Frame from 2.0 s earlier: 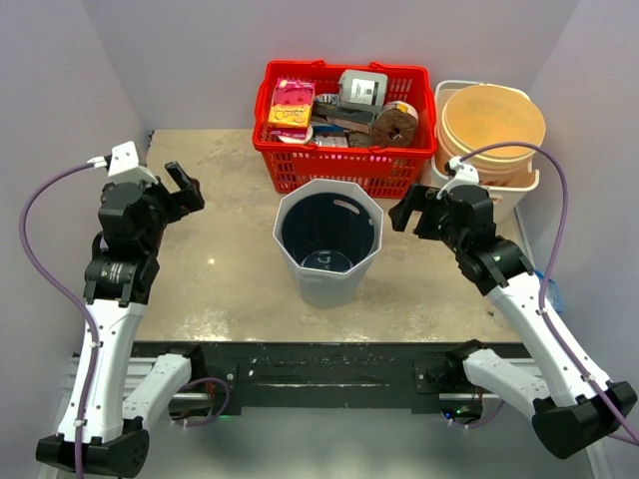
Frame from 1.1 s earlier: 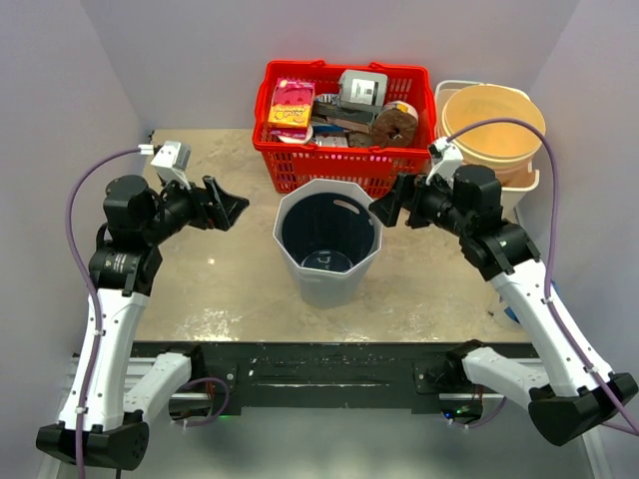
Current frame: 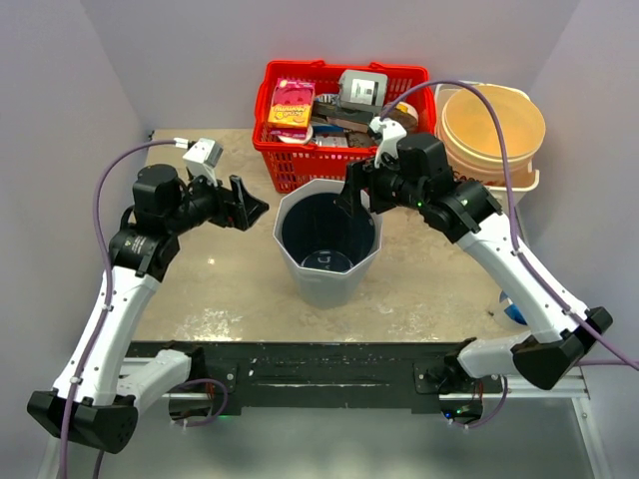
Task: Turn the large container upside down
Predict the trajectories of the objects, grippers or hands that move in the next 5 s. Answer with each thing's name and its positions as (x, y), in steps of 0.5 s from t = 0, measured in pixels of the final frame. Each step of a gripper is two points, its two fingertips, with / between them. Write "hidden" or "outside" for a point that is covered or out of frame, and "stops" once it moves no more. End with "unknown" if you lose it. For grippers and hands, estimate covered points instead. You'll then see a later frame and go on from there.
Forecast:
dark blue round bin: (327, 244) (327, 244) (327, 244) (329, 246) (333, 250) (329, 251) (319, 245) (311, 220) (298, 209) (293, 199) (293, 188)
white translucent octagonal bin: (327, 244) (327, 244) (327, 244) (330, 246) (335, 249) (332, 251) (322, 246) (314, 220) (301, 212) (297, 208) (297, 205)
left gripper: (236, 179)/(268, 207) (245, 181)/(278, 209) (247, 179)/(279, 207) (252, 179)/(282, 208) (261, 180)/(287, 211) (273, 189)/(293, 208) (285, 186)/(295, 195) (291, 160)/(295, 168) (287, 141)/(291, 162) (258, 127)/(269, 160) (243, 130)/(262, 156)
right gripper: (342, 208)/(374, 212) (347, 213)/(372, 215) (348, 215)/(372, 216) (350, 216)/(370, 218) (354, 218)/(366, 218) (355, 220)/(364, 219) (352, 220)/(359, 219) (342, 202)/(349, 201) (329, 191)/(336, 190) (327, 182)/(333, 182) (327, 172)/(333, 172)

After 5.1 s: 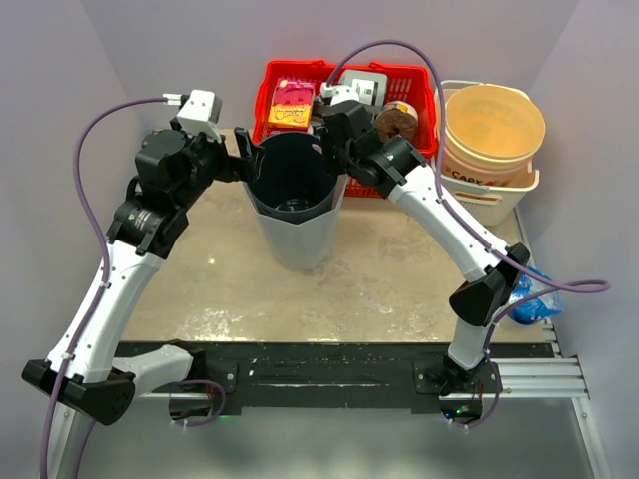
dark blue round bin: (293, 187) (295, 178) (297, 175) (298, 177) (298, 179) (299, 180) (300, 180) (301, 181) (302, 179) (306, 176) (313, 171)
white translucent octagonal bin: (297, 205) (296, 202) (296, 201) (296, 201) (296, 201) (295, 201) (295, 201) (295, 201) (299, 198) (304, 194) (312, 189)
left gripper: (241, 131)/(262, 156) (222, 144)/(266, 167) (222, 157)/(269, 175) (239, 168)/(272, 179) (256, 180)/(275, 183) (263, 182)/(276, 183) (265, 181)/(276, 181) (267, 178)/(277, 178) (270, 176)/(279, 177) (274, 175)/(282, 176) (277, 174)/(284, 175)
right gripper: (327, 171)/(333, 171) (333, 167)/(339, 167) (336, 167)/(342, 167) (337, 170)/(343, 170) (338, 173)/(344, 173) (339, 175)/(345, 175) (339, 177)/(345, 177) (339, 178)/(345, 178) (340, 178)/(346, 178) (339, 178)/(349, 178) (335, 177)/(356, 179)

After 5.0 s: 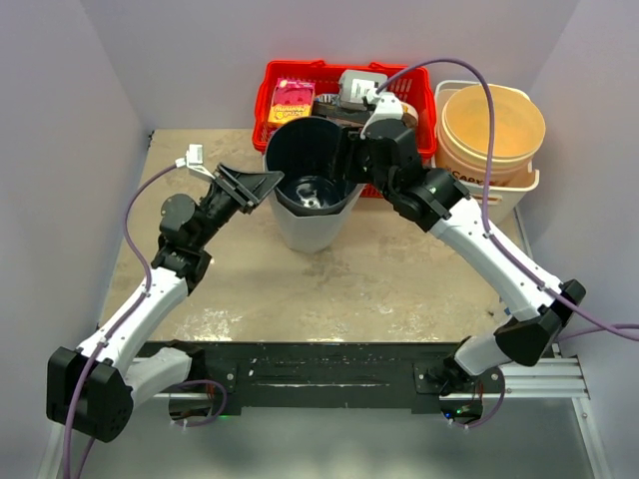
dark blue round bin: (313, 171) (317, 175) (304, 170) (301, 170) (298, 169) (296, 167) (295, 165) (292, 165) (293, 166) (298, 162) (303, 159)
white translucent octagonal bin: (313, 189) (312, 188) (297, 186) (294, 184) (290, 183) (288, 183) (285, 182) (283, 182) (284, 182) (295, 180) (302, 179)
left gripper: (277, 174)/(284, 175) (282, 173)/(289, 174) (268, 156)/(274, 157) (267, 152)/(272, 154) (264, 150)/(269, 153) (261, 148)/(266, 151) (258, 147)/(263, 151) (255, 147)/(260, 151) (255, 147)/(260, 151) (256, 146)/(261, 150) (260, 138)/(265, 143)
right gripper: (334, 178)/(355, 180) (343, 164)/(370, 170) (356, 175)/(382, 183) (344, 194)/(364, 206) (339, 198)/(360, 212) (335, 203)/(356, 217) (327, 199)/(346, 213) (325, 192)/(338, 204) (333, 192)/(340, 199) (343, 181)/(349, 186) (350, 180)/(356, 184)

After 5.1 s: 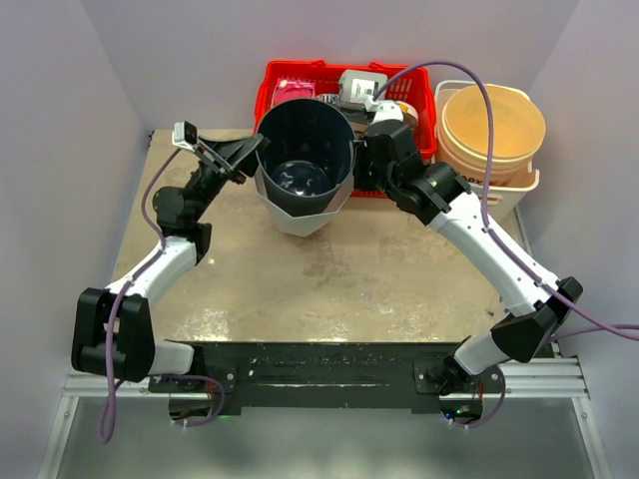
dark blue round bin: (305, 158) (308, 152) (310, 154) (315, 155) (317, 149) (314, 143) (310, 132) (306, 120) (300, 122) (293, 120) (286, 103)
white translucent octagonal bin: (304, 179) (303, 179) (305, 181) (307, 184) (305, 183) (303, 184) (307, 187) (311, 190) stops
left gripper: (262, 136)/(266, 141) (267, 122)/(272, 128) (268, 127)/(273, 132) (271, 126)/(276, 131) (274, 111)/(280, 117) (271, 104)/(276, 110) (266, 91)/(271, 97) (261, 77)/(265, 84) (261, 79)/(265, 85) (263, 85)/(267, 90) (265, 92)/(269, 97)

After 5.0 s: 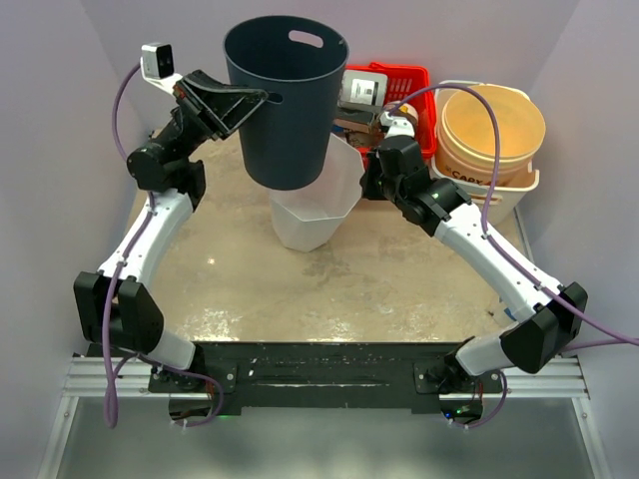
dark blue round bin: (286, 103) (279, 98) (277, 100) (280, 114) (283, 125) (286, 132) (287, 132) (286, 127) (285, 115) (277, 106) (267, 104)
left gripper: (265, 92)/(269, 97) (261, 103)/(266, 108) (259, 111)/(264, 116) (264, 121)/(269, 126) (266, 132)/(271, 137) (268, 138)/(273, 144) (272, 138)/(277, 145) (275, 135)/(280, 142) (274, 129)/(279, 138) (268, 124)/(273, 133) (261, 117)/(267, 125)
right gripper: (359, 184)/(365, 190) (353, 180)/(365, 188) (348, 177)/(369, 186) (362, 142)/(392, 165) (370, 88)/(411, 124) (351, 77)/(385, 108) (337, 92)/(357, 111) (339, 97)/(349, 108) (340, 93)/(348, 102) (333, 94)/(341, 103) (325, 103)/(332, 111)

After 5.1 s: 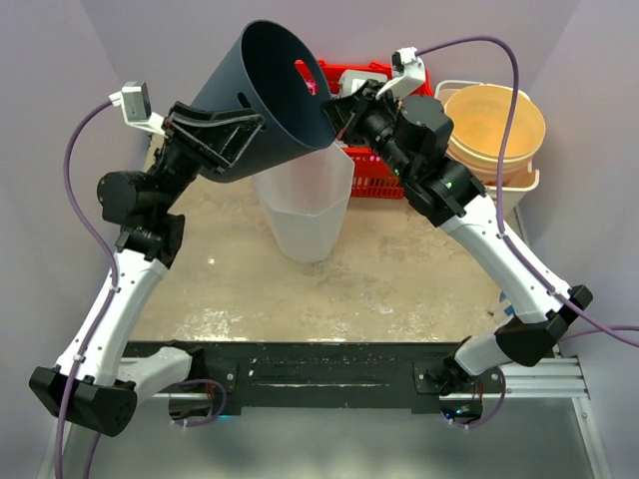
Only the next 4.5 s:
dark blue round bin: (264, 104) (260, 110) (249, 117) (237, 123) (232, 135) (226, 143) (212, 149) (197, 155) (176, 156) (154, 160)
left gripper: (259, 115)/(265, 123) (254, 114)/(259, 121) (250, 113)/(255, 119) (240, 115)/(245, 120) (232, 126)/(237, 131) (229, 138)/(234, 142) (221, 143)/(226, 147) (213, 148)/(218, 151) (209, 147)/(215, 151) (207, 144)/(213, 149)
right gripper: (323, 106)/(329, 114) (315, 109)/(322, 117) (303, 115)/(310, 122) (290, 122)/(297, 129) (280, 129)/(287, 136) (275, 134)/(282, 141) (265, 140)/(273, 147) (256, 146)/(264, 153) (240, 161)/(269, 176) (267, 143)/(311, 172)

